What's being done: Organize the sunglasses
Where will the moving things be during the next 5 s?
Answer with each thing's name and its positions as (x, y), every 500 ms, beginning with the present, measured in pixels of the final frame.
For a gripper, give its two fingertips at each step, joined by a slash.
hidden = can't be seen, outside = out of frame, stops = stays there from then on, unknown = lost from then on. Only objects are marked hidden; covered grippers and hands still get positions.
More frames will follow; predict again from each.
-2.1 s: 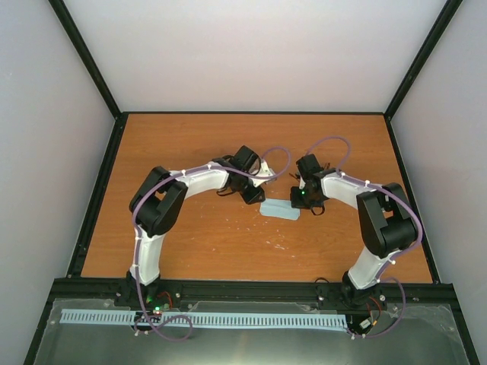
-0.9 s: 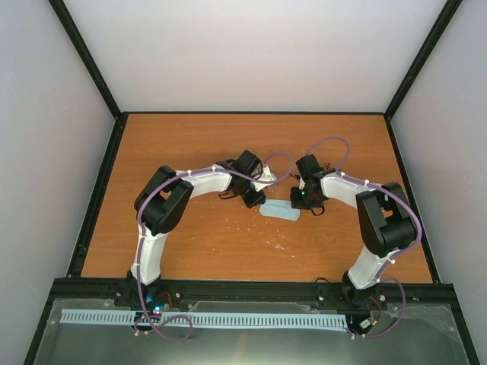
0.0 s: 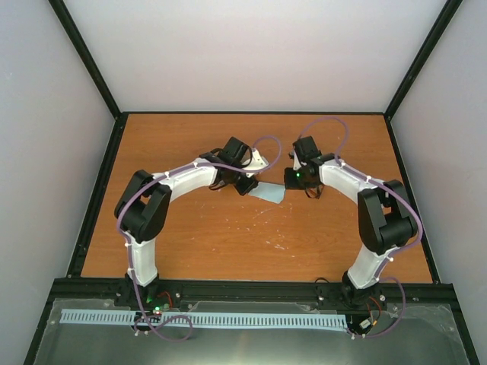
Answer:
light blue cleaning cloth: (267, 192) (266, 193) (266, 194) (264, 193) (264, 193) (263, 186) (257, 179) (249, 173) (245, 172) (243, 172) (241, 171)
robot's left gripper: (256, 185)/(256, 185) (254, 189)/(254, 189) (253, 190)/(253, 190) (253, 191)/(253, 191) (254, 191)/(254, 191) (252, 189)/(252, 189) (243, 178)/(243, 178) (235, 174)/(235, 174) (230, 172)/(230, 172) (229, 172)/(229, 172) (226, 173)/(226, 173)
robot's right gripper: (289, 183)/(290, 183) (281, 187)/(290, 187) (278, 190)/(288, 189) (277, 188)/(279, 188) (277, 188)/(278, 188) (274, 174)/(275, 174) (265, 163)/(266, 163) (258, 163)/(258, 163) (253, 160)/(253, 160) (250, 162)/(251, 162) (248, 163)/(248, 163)

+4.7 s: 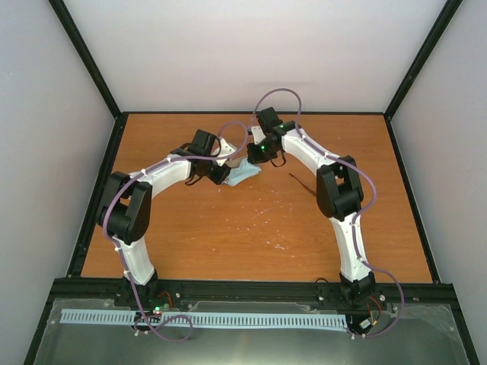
robot's left gripper: (228, 173)/(228, 173) (224, 173)/(224, 173) (223, 174)/(223, 174) (220, 172)/(220, 172) (221, 170)/(221, 170) (221, 170)/(221, 170) (220, 169)/(221, 170) (218, 169)/(221, 170) (217, 168)/(222, 171) (218, 165)/(224, 169) (218, 144)/(225, 148)
robot's right gripper: (249, 161)/(249, 161) (247, 164)/(247, 164) (245, 161)/(246, 161) (248, 165)/(248, 165) (249, 163)/(249, 163) (248, 158)/(249, 158) (249, 159)/(249, 159) (247, 159)/(251, 159) (252, 158)/(262, 157) (262, 141)/(277, 140) (324, 163)/(347, 170)

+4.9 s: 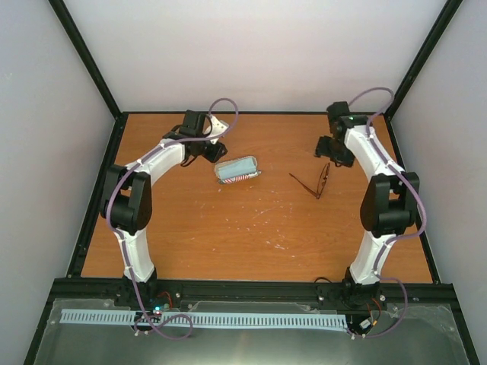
brown sunglasses: (315, 179) (315, 179) (315, 179) (307, 166) (294, 146) (276, 143) (272, 146) (271, 158) (279, 173) (276, 183) (270, 184)
robot's left gripper: (219, 148)/(226, 152) (214, 141)/(221, 146) (211, 144)/(218, 148) (213, 144)/(220, 148) (241, 136)/(245, 140) (261, 138)/(263, 144) (264, 134)/(267, 140) (223, 123)/(225, 125) (216, 139)/(218, 141) stops
robot's right gripper: (320, 156)/(342, 163) (318, 177)/(340, 184) (316, 185)/(328, 189) (317, 179)/(322, 181) (296, 148)/(301, 151) (271, 147)/(275, 149) (265, 148)/(269, 151) (265, 158)/(268, 161) (279, 179)/(283, 182) (280, 183)/(288, 188) (286, 185)/(295, 193)

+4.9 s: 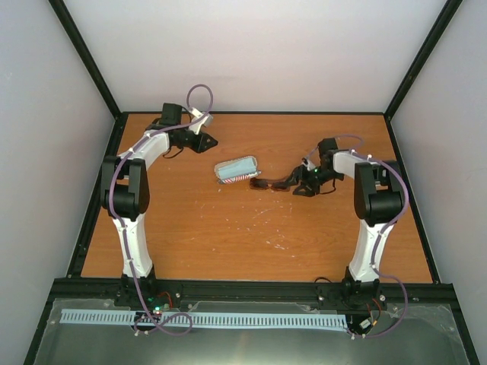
robot's right gripper: (284, 185)/(293, 192) (288, 149)/(291, 150) (265, 191)/(268, 191) (270, 195)/(274, 195) (282, 183)/(288, 185) (277, 184)/(288, 192) (268, 178)/(279, 188) (265, 174)/(276, 183) (264, 181)/(272, 187) (269, 182)/(270, 183) (270, 178)/(271, 179)

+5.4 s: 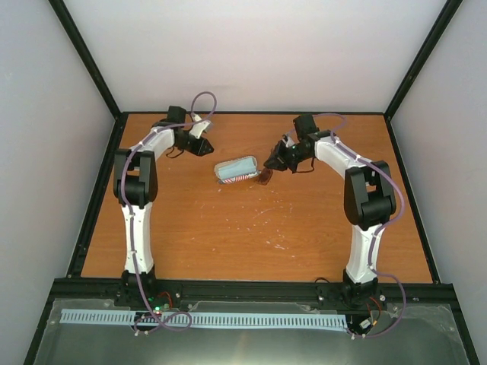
brown sunglasses: (270, 165) (265, 155) (262, 144) (263, 137) (262, 137) (264, 138) (268, 135) (269, 142) (267, 154) (263, 156) (258, 152)
robot's left gripper: (210, 149)/(213, 151) (221, 167)/(224, 168) (216, 171)/(219, 172) (217, 171)/(217, 171) (222, 191)/(222, 191) (225, 183)/(225, 183) (228, 167)/(229, 167) (224, 143)/(230, 149) (219, 172)/(219, 172) (220, 178)/(220, 178) (223, 172)/(223, 172)
robot's right gripper: (265, 165)/(265, 166) (260, 154)/(261, 154) (258, 144)/(258, 145) (261, 134)/(262, 135) (258, 137)/(259, 138) (260, 140)/(260, 141) (264, 134)/(265, 135) (264, 138)/(265, 138) (264, 156)/(265, 156) (260, 159)/(261, 159) (263, 151)/(264, 151)

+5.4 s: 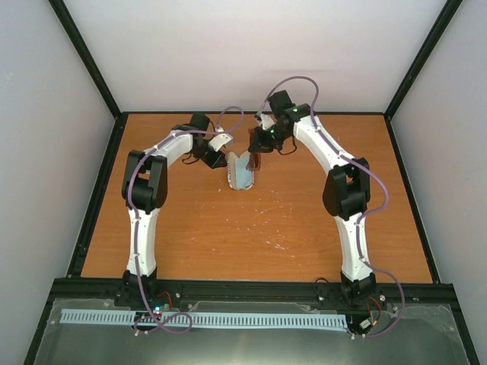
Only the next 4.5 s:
striped glasses case: (240, 171) (240, 171) (240, 172) (243, 172) (250, 172) stops
brown sunglasses: (254, 150) (249, 159) (245, 168) (246, 172) (251, 172) stops
robot's right gripper: (250, 151)/(251, 151) (242, 164)/(243, 164) (239, 171)/(240, 172) (242, 172)/(243, 173) (246, 172)/(251, 174) (249, 169)/(256, 172) (251, 161)/(257, 163) (246, 169)/(253, 171) (248, 174)/(252, 175) (247, 173)/(248, 174)

